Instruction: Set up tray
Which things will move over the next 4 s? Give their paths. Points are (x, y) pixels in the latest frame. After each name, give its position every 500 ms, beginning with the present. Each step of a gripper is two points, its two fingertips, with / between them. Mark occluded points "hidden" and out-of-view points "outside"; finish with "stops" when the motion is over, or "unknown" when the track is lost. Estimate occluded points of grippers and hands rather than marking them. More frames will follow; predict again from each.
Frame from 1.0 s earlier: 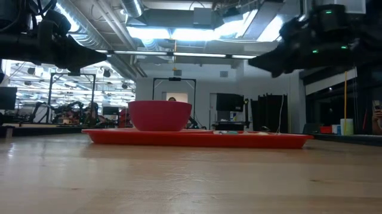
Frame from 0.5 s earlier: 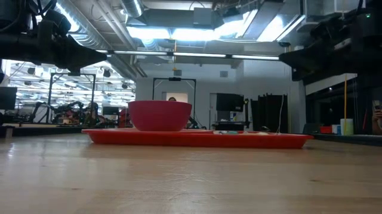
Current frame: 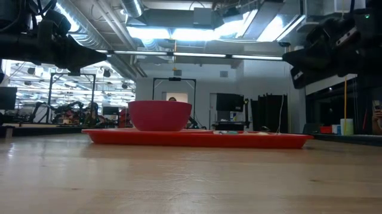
robot's right gripper: (280, 58)/(279, 58) (293, 53)/(291, 54) (318, 43)/(316, 44) (322, 43)/(320, 44) (322, 47)/(320, 48) stops

